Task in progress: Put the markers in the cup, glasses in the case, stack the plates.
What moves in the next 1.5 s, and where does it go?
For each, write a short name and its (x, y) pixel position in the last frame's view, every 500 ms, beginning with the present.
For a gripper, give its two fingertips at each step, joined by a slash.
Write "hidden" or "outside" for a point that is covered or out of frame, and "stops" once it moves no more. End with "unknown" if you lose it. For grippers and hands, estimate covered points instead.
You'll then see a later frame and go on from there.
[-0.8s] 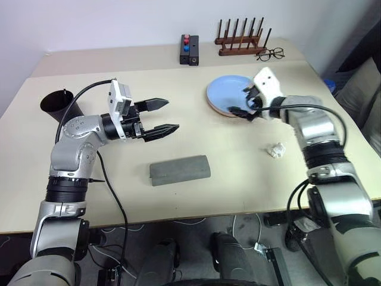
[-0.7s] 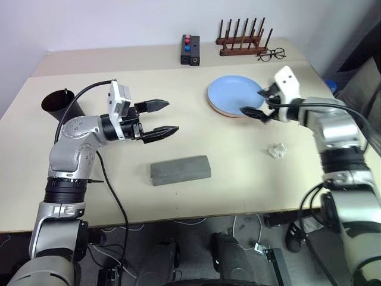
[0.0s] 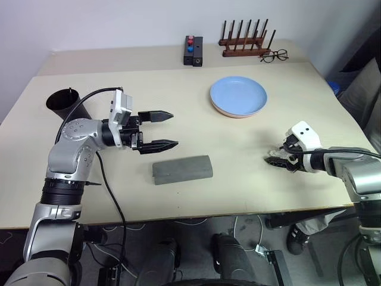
crumpled white paper ball: (279, 153) (273, 130) (240, 110) (236, 109)
left gripper: (174, 116)/(179, 143) (171, 110)/(178, 136) (155, 104)/(168, 128) (154, 112)/(167, 138)
right gripper: (278, 148)/(264, 159) (267, 122)/(261, 126) (236, 101)/(234, 104) (253, 75)/(235, 91)

